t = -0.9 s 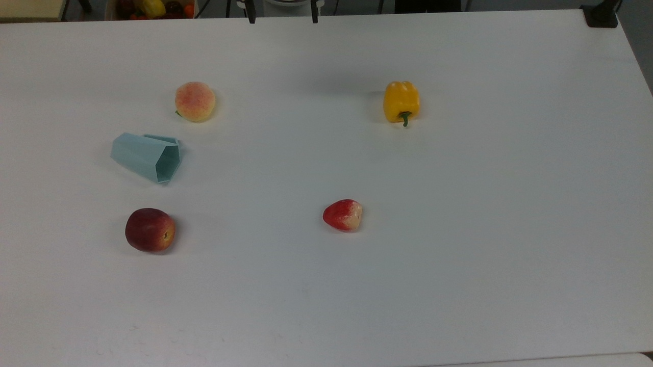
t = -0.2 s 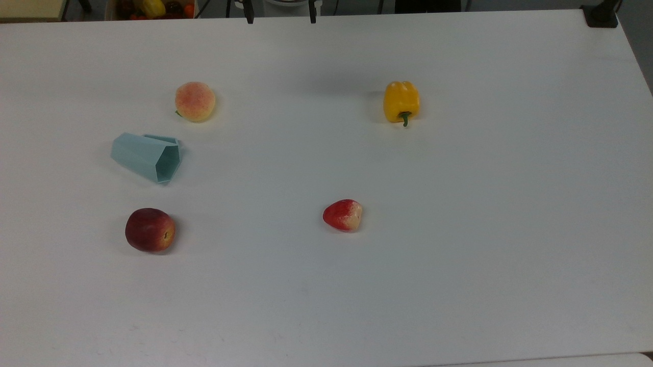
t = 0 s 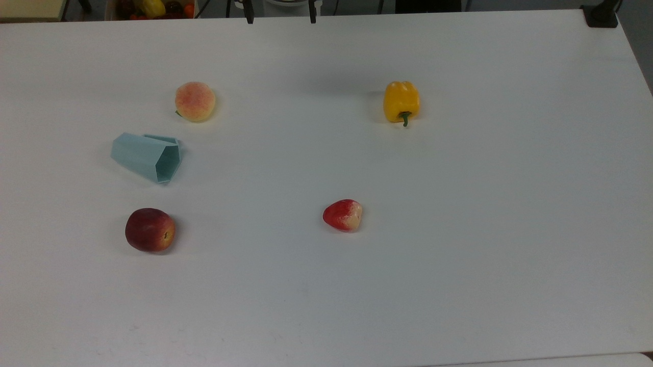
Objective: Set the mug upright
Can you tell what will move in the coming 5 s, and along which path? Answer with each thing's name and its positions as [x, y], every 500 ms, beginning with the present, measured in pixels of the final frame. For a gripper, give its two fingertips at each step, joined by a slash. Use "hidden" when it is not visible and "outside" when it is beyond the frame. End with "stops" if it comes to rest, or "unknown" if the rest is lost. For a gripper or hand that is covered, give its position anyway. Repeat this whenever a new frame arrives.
light blue faceted mug: [148, 157] [148, 157] [148, 157] [148, 157] [148, 157] [148, 157] [147, 157] [141, 154] [145, 148] [171, 138] [231, 112]
gripper: [253, 21]/[309, 20] [242, 11]/[299, 11] outside/[266, 1] [195, 65]/[246, 90] [181, 130]/[227, 154] [155, 152]/[196, 174] [127, 142]/[167, 166] [116, 139]/[143, 154] [123, 141]/[126, 143] [151, 139]/[154, 140] [207, 122]/[210, 122]

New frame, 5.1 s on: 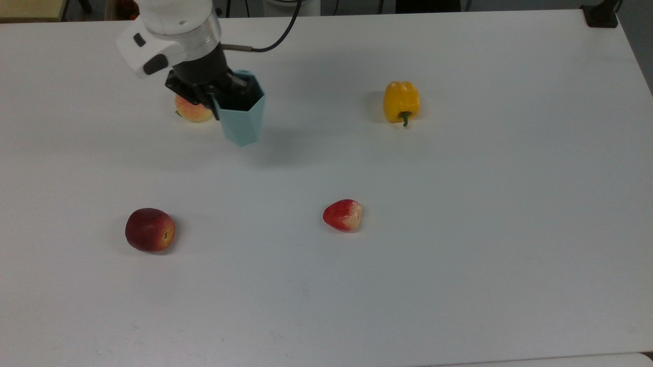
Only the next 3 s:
light blue faceted mug: [240, 108] [306, 100] [323, 116] [319, 128] stops
gripper: [217, 118]/[220, 119] [289, 114]/[292, 113] [305, 130]/[308, 129] [301, 144]/[304, 143] [285, 145]/[317, 141] [272, 65]/[326, 67] outside

